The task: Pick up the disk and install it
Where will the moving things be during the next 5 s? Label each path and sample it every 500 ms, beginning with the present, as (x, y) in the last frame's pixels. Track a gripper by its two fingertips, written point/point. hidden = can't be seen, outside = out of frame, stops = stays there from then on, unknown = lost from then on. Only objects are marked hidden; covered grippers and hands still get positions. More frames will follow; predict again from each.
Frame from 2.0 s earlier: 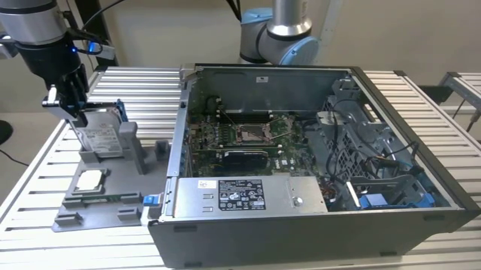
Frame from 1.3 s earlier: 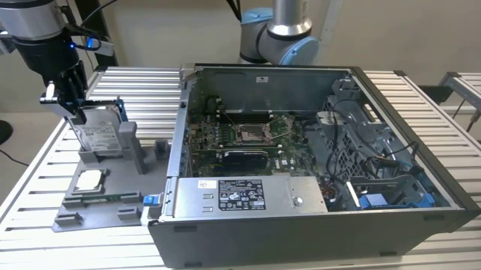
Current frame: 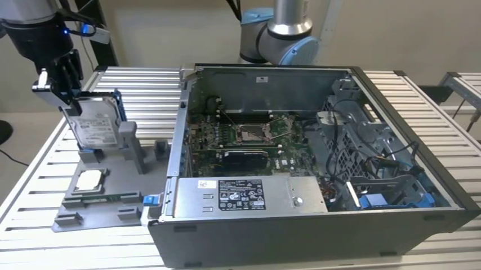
hard disk in blue caddy: (96, 121) (95, 119) (94, 116) (92, 113) (90, 108) (88, 103) (86, 98) (83, 91) (81, 87) stops
gripper: (77, 110)/(77, 110) (75, 106)/(75, 106) (75, 105)/(75, 105) (72, 100)/(72, 100) (69, 94)/(69, 94) (66, 88)/(66, 88) (64, 84)/(64, 84) (60, 76)/(60, 76) (57, 71)/(57, 71) stops

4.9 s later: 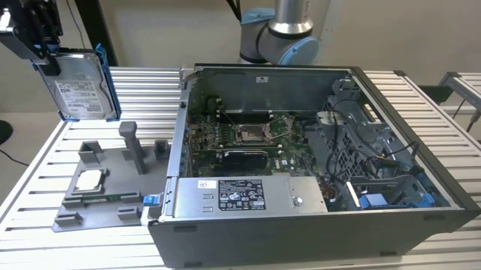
hard disk in blue caddy: (80, 85) (78, 82) (78, 81) (77, 81) (76, 79) (74, 74) (72, 70) (70, 67) (69, 65) (68, 64) (67, 62)
gripper: (56, 69)/(56, 69) (55, 66)/(55, 66) (54, 65)/(54, 65) (54, 64)/(54, 64) (53, 63)/(53, 63) (50, 57)/(50, 57) (48, 53)/(48, 53) (47, 50)/(47, 50) (46, 48)/(46, 48) (45, 46)/(45, 46) (44, 44)/(44, 44)

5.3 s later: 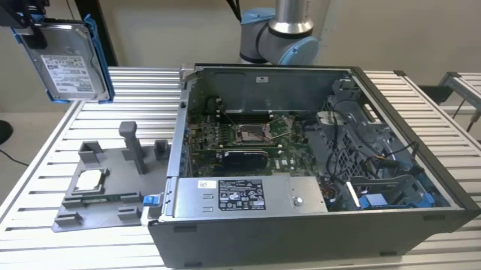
hard disk in blue caddy: (67, 61) (66, 59) (64, 57) (62, 51) (59, 45) (56, 40) (54, 34) (52, 31) (52, 31) (55, 31) (60, 31)
gripper: (43, 43)/(43, 43) (42, 40)/(42, 40) (41, 38)/(41, 38) (40, 35)/(40, 35) (37, 30)/(37, 30) (33, 21)/(33, 21) (29, 13)/(29, 13) (26, 9)/(26, 9) (27, 9)/(27, 9) (28, 9)/(28, 9) (35, 9)/(35, 9)

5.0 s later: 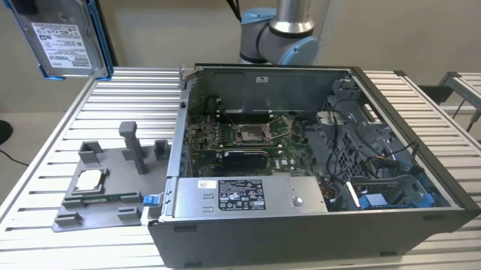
hard disk in blue caddy: (60, 31) (69, 31) (77, 32) (86, 32) (94, 32) (103, 32) (111, 32) (119, 32) (127, 32) (135, 32) (143, 32)
gripper: (35, 9)/(35, 9) (45, 10)/(45, 10) (54, 10)/(54, 10) (63, 10)/(63, 10) (73, 10)/(73, 10) (82, 11)/(82, 11) (91, 11)/(91, 11) (100, 11)/(100, 11) (109, 11)/(109, 11) (117, 12)/(117, 12) (126, 12)/(126, 12)

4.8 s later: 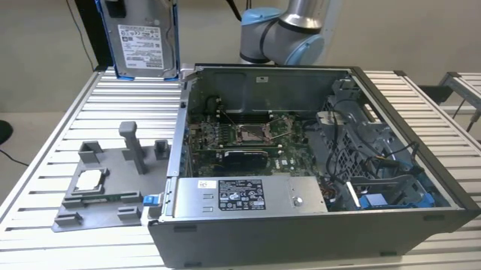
hard disk in blue caddy: (140, 32) (147, 32) (155, 32) (162, 32) (170, 32) (177, 32) (185, 33) (192, 33) (200, 33) (206, 33) (212, 34)
gripper: (122, 12)/(122, 12) (130, 12)/(130, 12) (138, 12)/(138, 12) (146, 12)/(146, 12) (154, 13)/(154, 13) (162, 13)/(162, 13) (170, 13)/(170, 13) (178, 13)/(178, 13) (185, 14)/(185, 14) (191, 14)/(191, 14) (197, 14)/(197, 14)

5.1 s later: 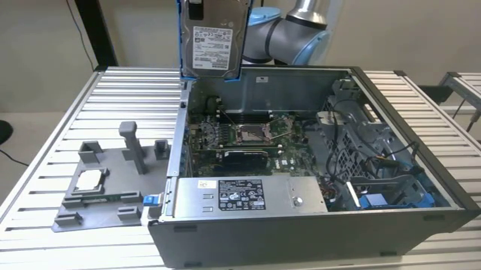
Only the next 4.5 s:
hard disk in blue caddy: (213, 34) (218, 35) (221, 36) (224, 37) (227, 38) (229, 40) (232, 42) (237, 46) (242, 50) (247, 53)
gripper: (199, 14)/(199, 14) (204, 15)/(204, 15) (207, 16)/(207, 16) (211, 18)/(211, 18) (211, 18)/(211, 18) (212, 19)/(212, 19) (217, 22)/(217, 22) (221, 26)/(221, 26) (227, 29)/(227, 29) (232, 33)/(232, 33)

